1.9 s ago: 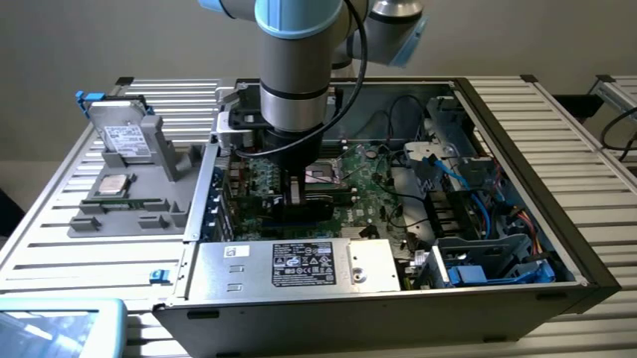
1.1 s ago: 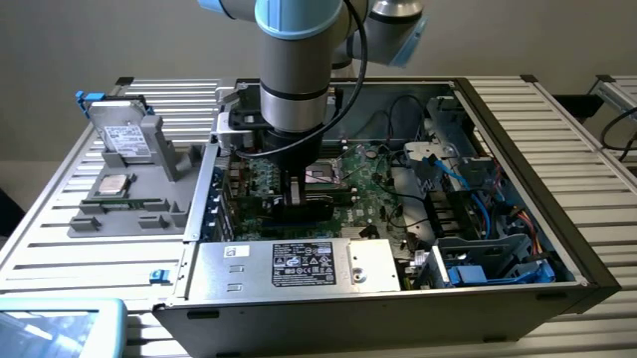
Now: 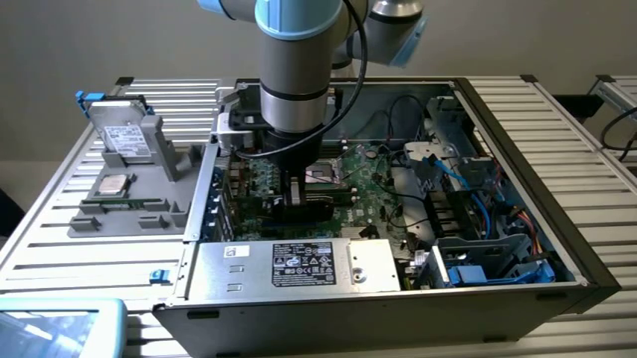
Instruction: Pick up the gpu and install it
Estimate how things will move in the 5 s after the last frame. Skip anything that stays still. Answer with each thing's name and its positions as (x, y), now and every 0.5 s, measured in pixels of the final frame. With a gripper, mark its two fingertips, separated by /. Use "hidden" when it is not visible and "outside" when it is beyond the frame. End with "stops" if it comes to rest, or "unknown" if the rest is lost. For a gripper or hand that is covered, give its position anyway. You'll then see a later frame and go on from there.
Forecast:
gripper: (290, 208)/(291, 218) (290, 208)/(291, 218) (289, 208)/(290, 218) (289, 209)/(290, 218) (289, 209)/(290, 218) (289, 208)/(290, 218) (289, 204)/(290, 217) (288, 195)/(290, 208) (288, 185)/(289, 198) (288, 179)/(289, 192) (287, 179)/(289, 192)

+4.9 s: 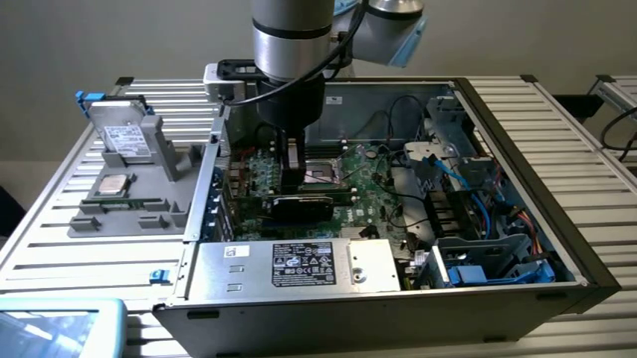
gripper: (287, 179)/(289, 192) (287, 179)/(289, 192) (287, 179)/(289, 192) (288, 180)/(289, 191) (288, 185)/(288, 186) (286, 186)/(286, 187) (285, 187)/(285, 188) (282, 190)/(282, 191) (280, 192)/(280, 193) stops

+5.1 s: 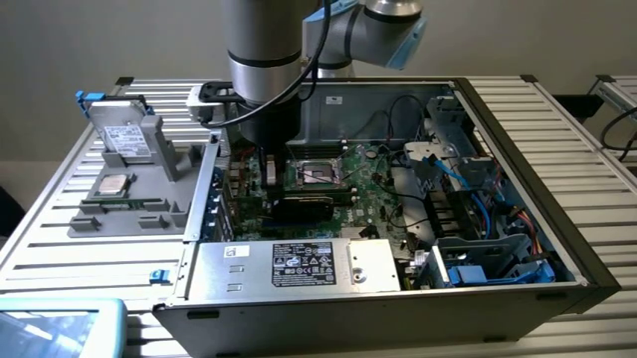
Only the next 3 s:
gripper: (276, 196)/(276, 197) (276, 197)/(276, 198) (275, 193)/(275, 194) (281, 186)/(281, 187) (292, 187)/(292, 188) (293, 192)/(293, 193) (293, 196)/(293, 197)

